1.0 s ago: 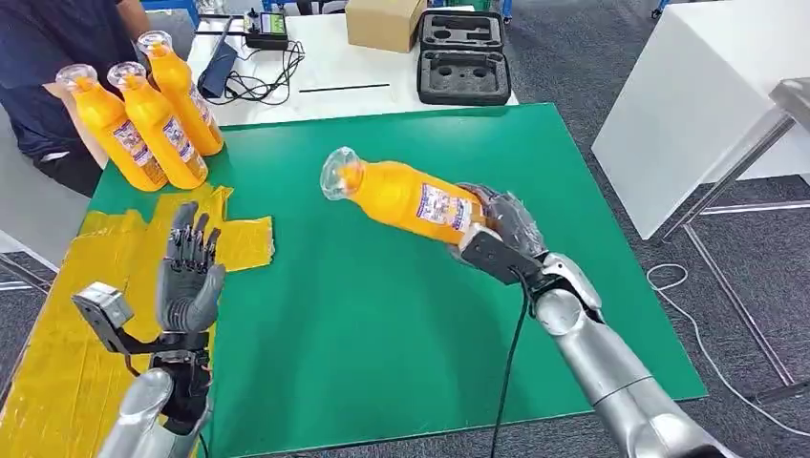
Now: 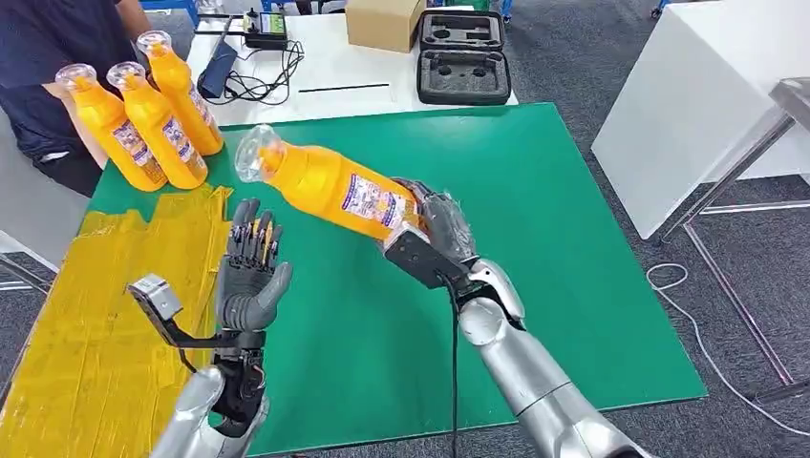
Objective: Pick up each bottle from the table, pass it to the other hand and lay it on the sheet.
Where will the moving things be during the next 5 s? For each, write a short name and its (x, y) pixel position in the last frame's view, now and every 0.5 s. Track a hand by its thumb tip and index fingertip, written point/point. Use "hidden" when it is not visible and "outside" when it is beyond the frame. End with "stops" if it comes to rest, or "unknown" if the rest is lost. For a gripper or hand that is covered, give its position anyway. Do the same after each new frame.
orange juice bottle: (334, 187) (287, 201) (247, 230) (217, 280) (187, 329) (175, 348) (151, 354) (129, 353) (126, 313) (184, 272) (179, 290)
left robot hand: (286, 267)/(278, 226) (283, 261)/(273, 219) (265, 269)/(254, 228) (226, 299)/(216, 259) (188, 329)/(178, 290) (175, 341)/(166, 308) (150, 345)/(142, 312) (139, 345)/(130, 310) (172, 314)/(144, 268) (213, 303)/(224, 237) (216, 313)/(232, 259)
right robot hand: (386, 243)/(395, 181) (343, 252)/(352, 193) (308, 275)/(315, 217) (286, 322)/(287, 259) (264, 368)/(259, 302) (259, 389)/(247, 314) (279, 395)/(285, 308) (352, 366)/(354, 283) (475, 337)/(461, 246) (488, 336)/(473, 253) (487, 348)/(470, 268)

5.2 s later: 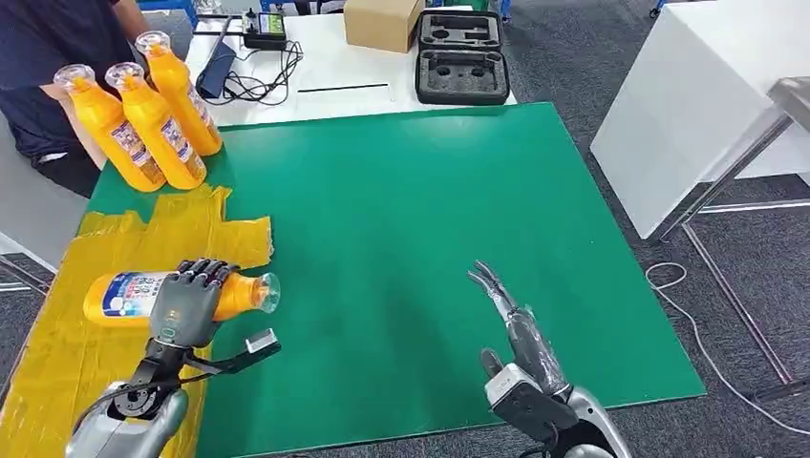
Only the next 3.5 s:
orange juice bottle: (177, 297) (149, 333) (168, 335) (187, 337) (206, 339) (201, 355) (205, 347) (205, 347)
left robot hand: (218, 316)/(235, 268) (200, 348)/(213, 301) (220, 357)/(225, 301) (240, 366)/(238, 301) (259, 375)/(251, 301) (201, 282)/(201, 217) (212, 171)/(222, 120) (259, 171)/(280, 109)
right robot hand: (486, 353)/(468, 273) (489, 343)/(463, 264) (489, 342)/(464, 267) (490, 342)/(465, 269) (491, 342)/(466, 272) (496, 309)/(471, 235) (523, 211)/(506, 149) (510, 185)/(497, 125)

